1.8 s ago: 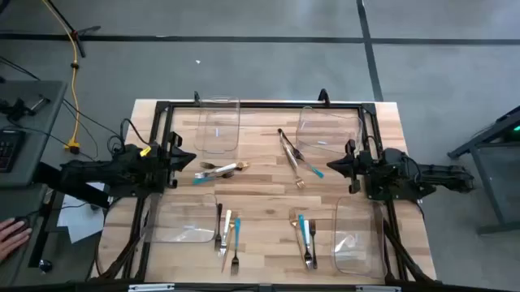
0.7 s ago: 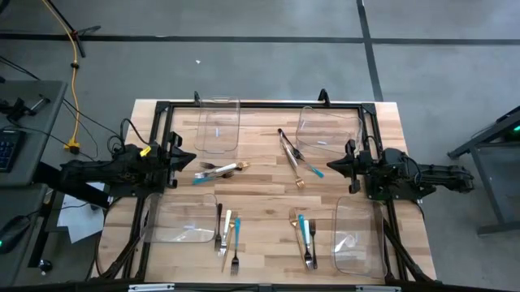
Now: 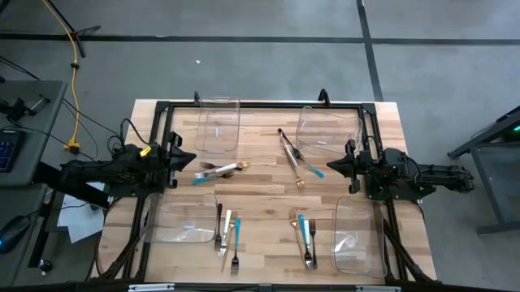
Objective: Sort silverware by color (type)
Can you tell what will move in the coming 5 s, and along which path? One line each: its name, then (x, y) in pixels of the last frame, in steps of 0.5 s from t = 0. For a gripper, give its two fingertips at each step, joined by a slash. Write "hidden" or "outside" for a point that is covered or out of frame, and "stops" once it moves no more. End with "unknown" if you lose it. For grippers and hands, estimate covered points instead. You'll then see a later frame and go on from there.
robot's right gripper: (327, 164)/(327, 164) (327, 164)/(327, 164) (327, 164)/(327, 164) (327, 164)/(327, 164) (327, 164)/(327, 164) (327, 164)/(327, 164) (327, 164)/(327, 164) (329, 162)/(329, 162) (324, 158)/(324, 158) (306, 164)/(310, 157) (306, 166)/(313, 162)

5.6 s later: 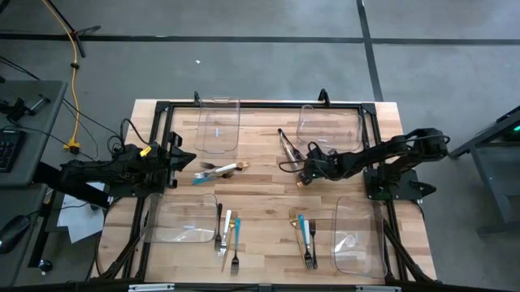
blue-handled fork: (308, 164) (308, 164) (305, 163) (298, 161) (291, 159) (289, 158) (289, 158) (288, 156) (286, 152) (276, 153) (266, 154)
robot's left gripper: (196, 156)/(196, 156) (196, 156)/(196, 156) (196, 156)/(196, 156) (197, 156)/(197, 156) (197, 156)/(197, 156) (197, 156)/(197, 156) (197, 156)/(197, 156) (195, 150)/(195, 151) (212, 141)/(213, 148) (249, 141)/(249, 154) (261, 148)/(260, 159)
robot's right gripper: (305, 167)/(312, 162) (311, 167)/(312, 166) (309, 171)/(309, 171) (286, 163)/(286, 163) (286, 158)/(286, 158) (286, 158)/(286, 158) (286, 158)/(286, 158) (286, 158)/(286, 158) (282, 151)/(282, 151) (258, 154)/(258, 154) (255, 156)/(255, 156)

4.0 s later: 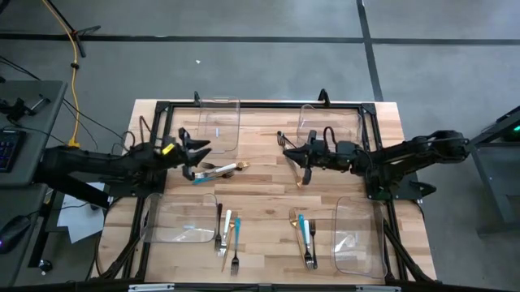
blue-handled fork: (286, 152) (276, 153) (266, 154) (258, 152) (247, 140) (222, 128) hidden hidden (221, 139) stops
robot's left gripper: (212, 141)/(213, 148) (249, 141)/(249, 154) (261, 148)/(260, 159) (260, 147)/(260, 148) (249, 136)/(249, 136) (226, 123)/(226, 123) (224, 122)/(224, 122) (223, 129)/(223, 129) (221, 129)/(222, 130) (223, 115)/(226, 119) (229, 145)/(230, 151)
robot's right gripper: (282, 151)/(282, 151) (258, 154)/(258, 154) (255, 156)/(255, 156) (255, 156)/(255, 155) (273, 155)/(274, 147) (289, 158)/(291, 150) (295, 156)/(297, 148) stops

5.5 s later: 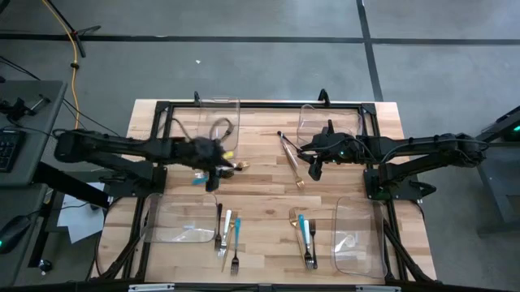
robot's left gripper: (233, 168)/(233, 174) (223, 174)/(223, 180) (221, 175)/(218, 181) (221, 178)/(218, 183) (226, 173)/(222, 179) (226, 172)/(222, 177) (221, 176)/(217, 181) (223, 174)/(219, 178) (214, 174)/(211, 179) stops

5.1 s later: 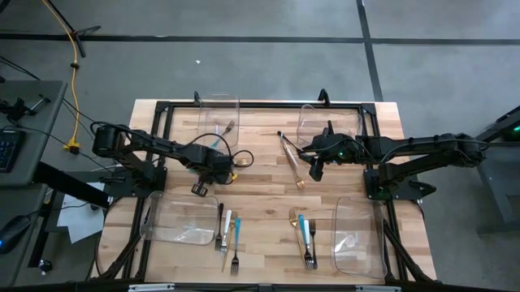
blue-handled fork: (210, 170) (214, 170) (234, 157) (246, 148) (245, 136) (226, 115) (221, 123) (220, 126) (219, 127) (218, 132) (218, 133)
robot's left gripper: (213, 177)/(212, 177) (217, 178)/(217, 178) (244, 157)/(244, 157) (251, 145)/(251, 145) (250, 139)/(250, 139) (227, 109)/(227, 109) (223, 120)/(223, 120) stops
robot's right gripper: (299, 157)/(302, 149) (299, 157)/(302, 149) (294, 156)/(297, 148) (271, 156)/(272, 147) (272, 155)/(273, 146) (279, 152)/(281, 143) stops

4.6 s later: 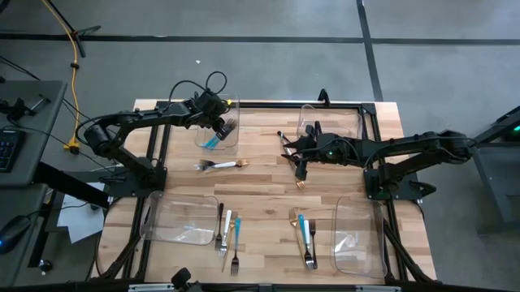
robot's left gripper: (221, 120)/(224, 123) (221, 119)/(225, 124) (221, 119)/(225, 123) (221, 119)/(225, 123) (227, 123)/(230, 127) (243, 140)/(243, 140) (240, 147)/(240, 147) stops
robot's right gripper: (281, 155)/(283, 146) (281, 155)/(283, 146) (281, 153)/(284, 145) (281, 152)/(284, 144) (282, 153)/(284, 145) (283, 154)/(285, 146) (283, 179)/(284, 173) (296, 219)/(296, 211) (305, 234)/(305, 232) (305, 236)/(305, 236) (301, 234)/(301, 234)

